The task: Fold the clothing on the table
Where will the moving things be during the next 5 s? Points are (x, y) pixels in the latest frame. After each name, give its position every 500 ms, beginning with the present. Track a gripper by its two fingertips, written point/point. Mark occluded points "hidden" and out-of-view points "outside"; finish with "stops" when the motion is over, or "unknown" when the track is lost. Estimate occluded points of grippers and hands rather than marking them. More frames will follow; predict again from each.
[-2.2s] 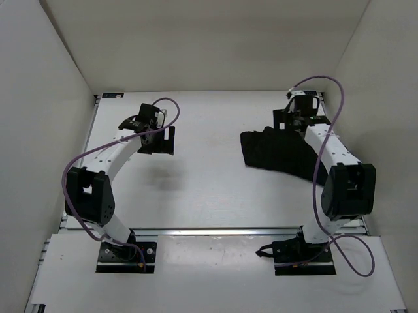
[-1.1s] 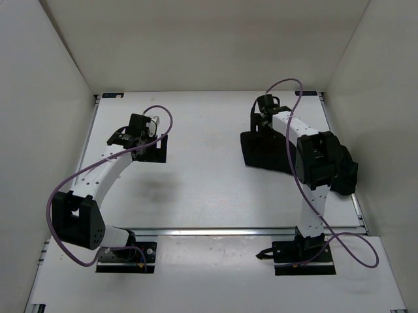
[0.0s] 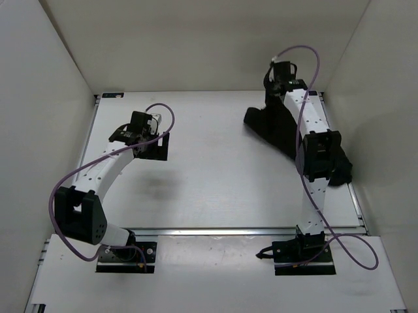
black pleated skirt: (295, 136) (235, 106) (218, 163) (220, 182) (221, 182) (221, 182) (221, 181) (222, 140) (227, 59) (223, 101) (218, 146)
robot's left gripper: (145, 155)/(167, 157) (142, 147)/(165, 148) (140, 143)/(163, 142) (173, 153)/(193, 155) (208, 155)/(223, 166) (222, 161)/(231, 170) (225, 154)/(225, 154) (212, 131)/(212, 132) (187, 48)/(187, 48) (156, 161)/(177, 164) (163, 165)/(183, 166)
robot's right gripper: (266, 104)/(266, 104) (274, 69)/(274, 69) (267, 163)/(267, 163) (267, 149)/(267, 149) (274, 158)/(280, 159) (276, 161)/(287, 164) (273, 153)/(280, 155) (275, 135)/(275, 135) (291, 61)/(291, 61) (259, 172)/(278, 170) (254, 171)/(272, 172)

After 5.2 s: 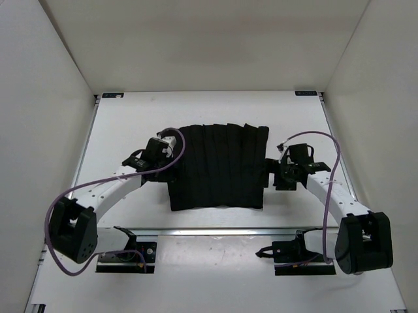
black pleated skirt: (216, 166) (216, 166) (216, 166) (216, 166) (216, 166) (216, 166) (216, 166) (216, 166) (216, 166) (217, 165) (220, 131)
robot's left gripper: (167, 178)/(187, 178) (163, 200)/(183, 197) (165, 204)/(184, 199) (167, 202)/(186, 196) (169, 201)/(188, 195) (169, 201)/(188, 195) (172, 204)/(174, 203) (164, 208)/(178, 203) (172, 206)/(173, 205) (172, 196)/(172, 196) (175, 157)/(175, 157)
robot's right gripper: (257, 186)/(274, 188) (251, 203)/(264, 204) (254, 203)/(261, 204) (258, 204)/(259, 204) (258, 204)/(258, 204) (252, 202)/(260, 203) (250, 199)/(264, 201) (251, 199)/(264, 200) (258, 201)/(258, 201) (259, 198)/(259, 198) (260, 150)/(260, 150)

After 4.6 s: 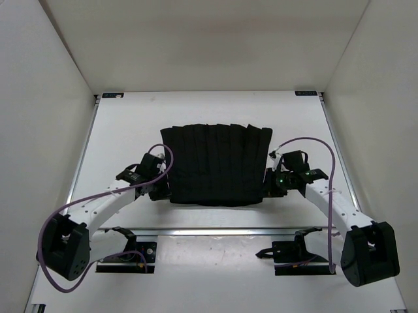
black pleated skirt: (217, 164) (220, 125) (219, 149) (217, 154) (214, 144) (214, 144) (215, 144) (218, 144) (220, 145) stops
robot's left gripper: (171, 196)/(171, 196) (177, 139)/(177, 139) (175, 168)/(175, 168) (171, 146)/(171, 146) (160, 123)/(180, 119) (155, 151)/(174, 150) (154, 149)/(172, 148) (163, 150)/(170, 150) (165, 156)/(173, 155) stops
robot's right gripper: (259, 196)/(259, 196) (262, 132)/(262, 132) (264, 171)/(264, 171) (259, 155)/(259, 155) (249, 116)/(267, 115) (252, 153)/(269, 153) (249, 146)/(259, 146) (258, 148)/(258, 148) (256, 150)/(268, 151) (259, 151)/(272, 154) (259, 154)/(275, 156)

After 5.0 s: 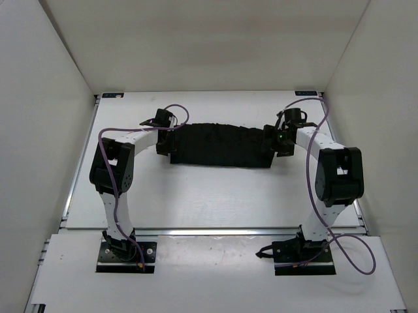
black pleated skirt: (221, 145) (221, 145) (225, 142) (225, 138) (220, 141) (218, 143) stops
robot's left gripper: (167, 155)/(175, 155) (171, 156)/(173, 156) (176, 157)/(176, 157) (194, 160)/(194, 160) (204, 161)/(204, 161) (199, 161)/(200, 161) (183, 149)/(194, 146) (213, 145)/(218, 144) (204, 162)/(210, 160) (177, 133)/(197, 131) unknown
robot's right gripper: (259, 152)/(275, 155) (262, 159)/(270, 160) (266, 158)/(266, 158) (251, 132)/(251, 132) (212, 141)/(212, 141) (206, 149)/(217, 147) (242, 132)/(243, 132) (232, 145)/(232, 145) (239, 143)/(240, 143) (257, 124)/(271, 124) unknown

